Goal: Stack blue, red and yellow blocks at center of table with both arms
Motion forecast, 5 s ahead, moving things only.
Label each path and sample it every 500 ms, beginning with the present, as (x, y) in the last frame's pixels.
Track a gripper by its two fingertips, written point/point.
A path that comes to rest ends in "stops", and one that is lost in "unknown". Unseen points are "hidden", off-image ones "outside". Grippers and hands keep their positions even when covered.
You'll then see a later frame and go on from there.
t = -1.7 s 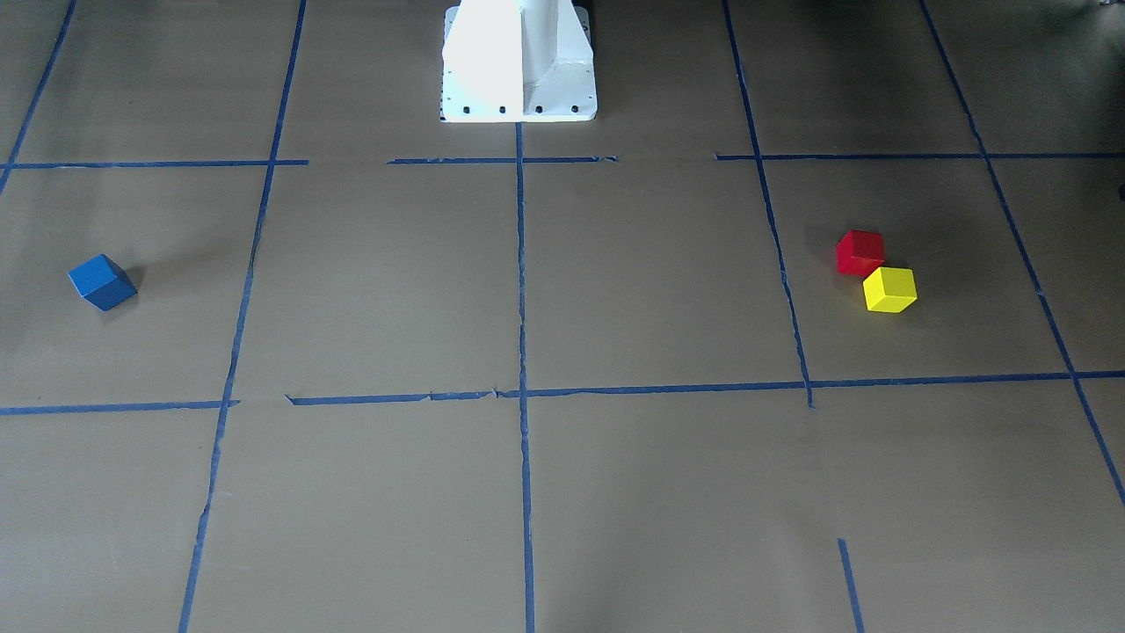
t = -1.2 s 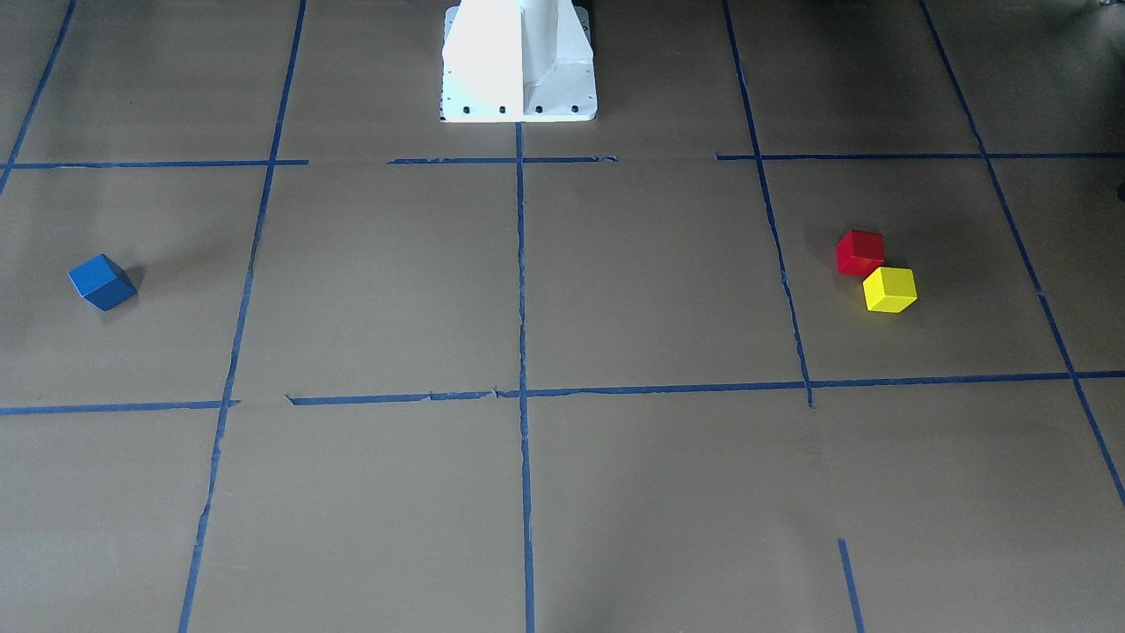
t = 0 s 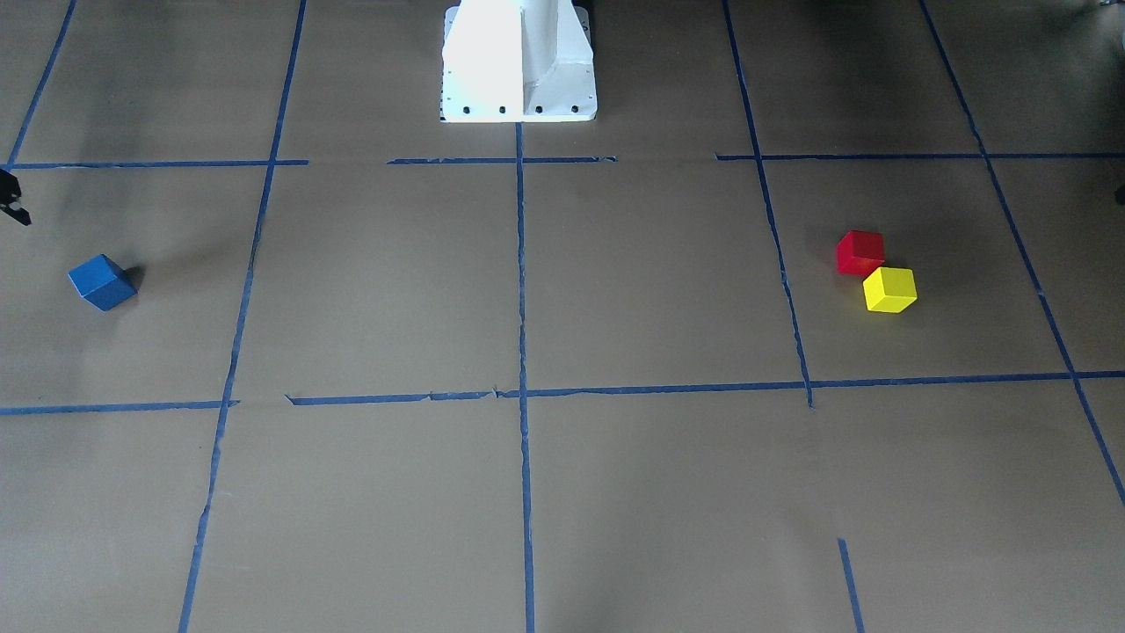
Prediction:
blue block: (102, 281) (102, 281) (102, 281) (102, 281) (103, 284) (204, 284) (354, 282) (504, 280) (513, 283) (520, 285) (524, 287)
robot's left gripper: outside/(1115, 199) outside/(1115, 199) outside/(1115, 198) outside/(1115, 198) outside/(1115, 198) outside/(1113, 198) outside/(1109, 197) outside/(1109, 197) outside/(1109, 196) outside/(1094, 197) (1054, 232)/(996, 214)
robot's right gripper: (23, 220)/outside (94, 249)/(30, 286) (117, 262)/(57, 299) (122, 267)/(66, 301) (128, 277)/(94, 298) (280, 282)/(245, 299) (457, 272)/(422, 281) (525, 277)/(490, 278) (534, 282)/(500, 282) (551, 279)/(501, 280) (485, 243)/(423, 246)

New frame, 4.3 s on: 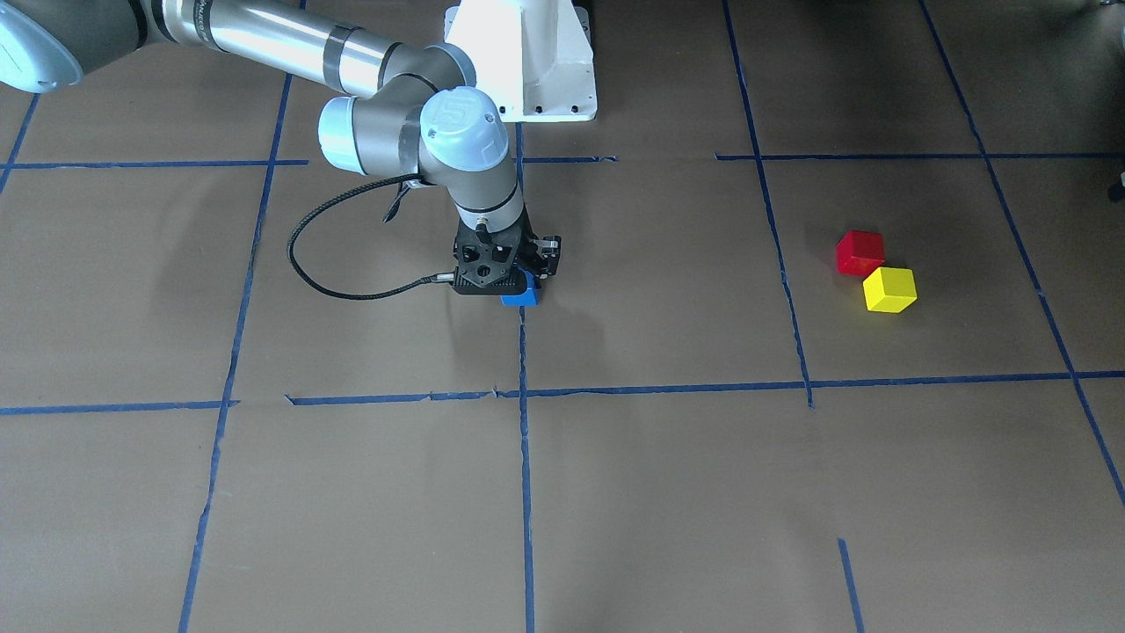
red block: (860, 253) (860, 253) (860, 253) (860, 253) (860, 253) (856, 254) (853, 255) (770, 262) (691, 266) (616, 261) (541, 257)
robot's left gripper: outside/(1105, 196) (1098, 225)/(1039, 208) (972, 236)/(918, 216) (892, 233)/(837, 219) (880, 237)/(825, 227) (885, 245)/(829, 237) (867, 253)/(831, 247) (829, 279)/(794, 274) (679, 249)/(642, 249) (568, 242)/(530, 247) (554, 252)/(516, 256)
robot's right gripper: (543, 284)/(506, 284) (528, 258)/(466, 260) (398, 224)/(335, 229) (363, 224)/(300, 230) (362, 225)/(299, 231) (361, 226)/(298, 232) (360, 227)/(297, 233) (353, 230)/(290, 235) (276, 221)/(210, 228) (204, 220)/(134, 229) (198, 219)/(128, 229)

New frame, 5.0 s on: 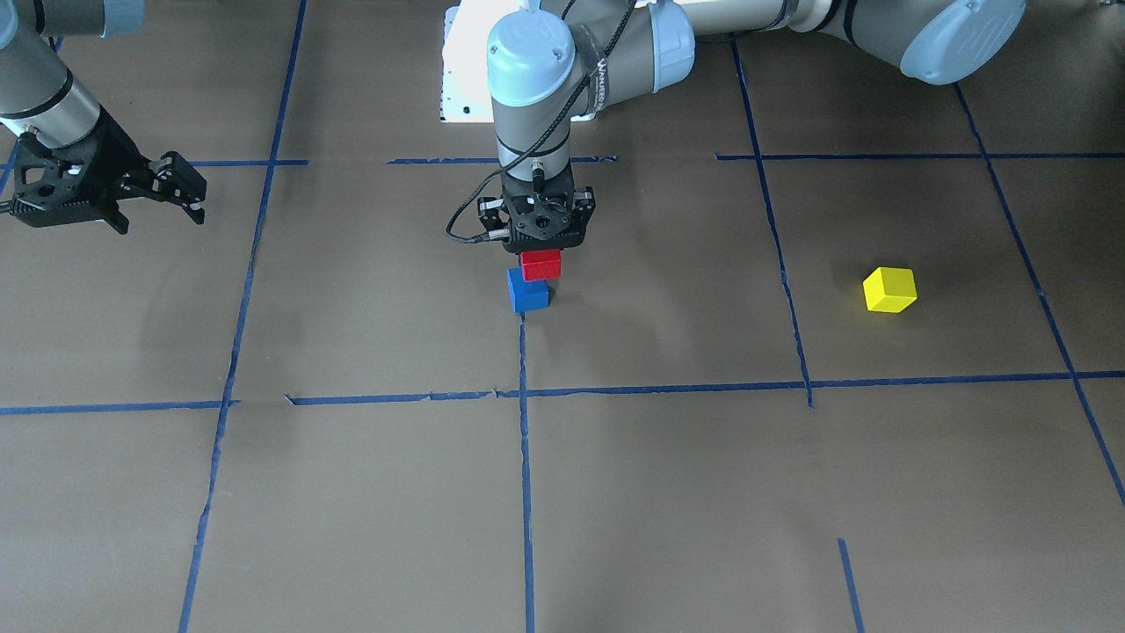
robot's left gripper: (554, 252)/(516, 256) (543, 261)/(506, 265) (541, 265)/(505, 268) (550, 262)/(497, 266) (547, 251)/(479, 252) (649, 235)/(580, 229) (801, 241)/(735, 228) (911, 232)/(849, 222) (935, 251)/(875, 244) (931, 273)/(873, 268) (926, 283)/(869, 279)

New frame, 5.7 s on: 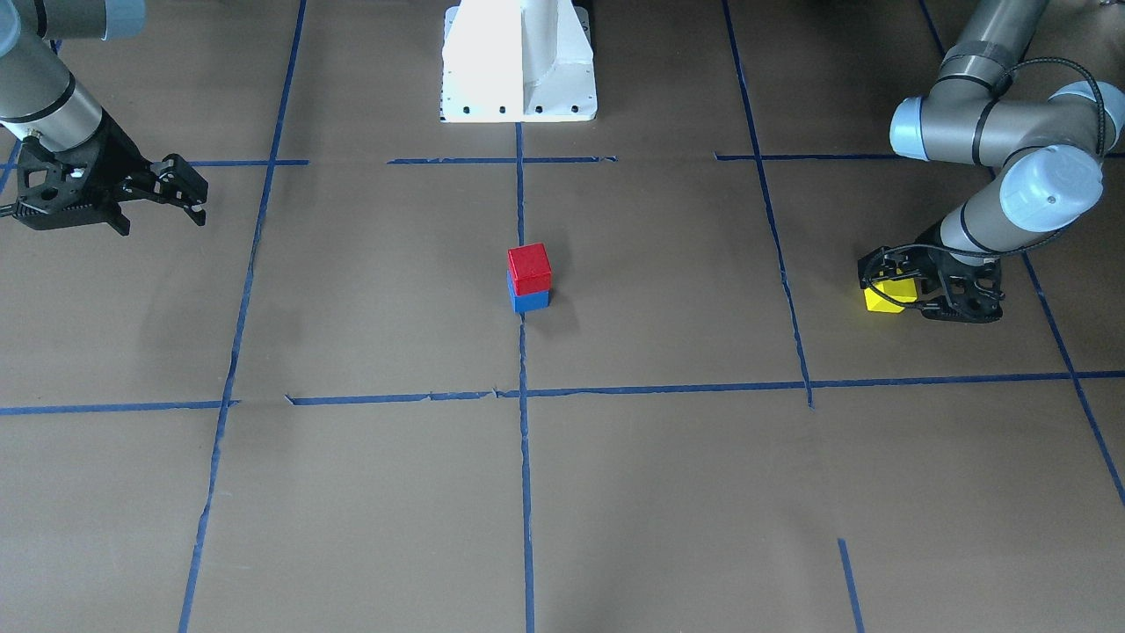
yellow block: (889, 290) (822, 292) (725, 278) (569, 230) (555, 237) (541, 244) (530, 248) stops
robot's left gripper: (915, 290)/(859, 286) (875, 300)/(841, 296) (738, 280)/(703, 279) (587, 232)/(548, 235) (549, 242)/(510, 247) (548, 247)/(509, 253) (545, 248)/(506, 253) (545, 247)/(506, 253) (554, 241)/(494, 249) (565, 218)/(496, 224) (675, 211)/(608, 207)
robot's right gripper: (199, 221)/(129, 230) (199, 221)/(129, 230) (198, 221)/(128, 230) (198, 220)/(128, 229) (198, 219)/(128, 229) (198, 220)/(128, 229) (199, 220)/(129, 230) (200, 221)/(130, 230) (200, 221)/(130, 230) (191, 218)/(120, 227) (69, 210)/outside

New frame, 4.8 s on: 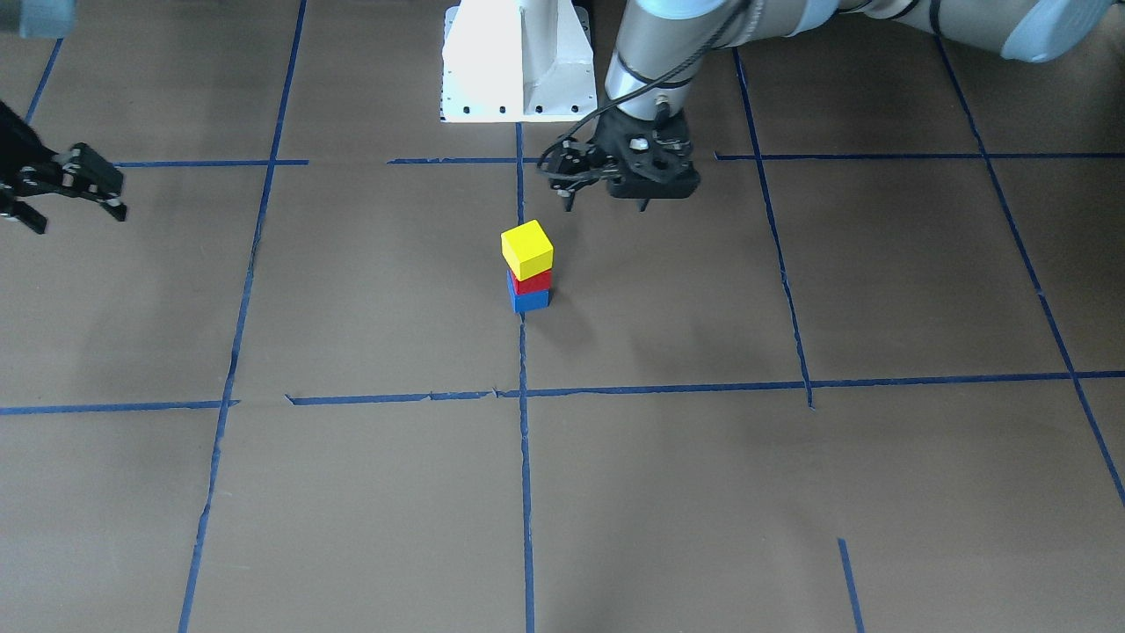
robot's left gripper: (633, 210)/(565, 211) (785, 211)/(717, 202) (999, 199)/(926, 182) outside/(1102, 185) outside/(1123, 196) outside outside outside outside stops
robot's right gripper: (123, 216)/(50, 227) outside outside outside outside outside outside outside outside outside outside

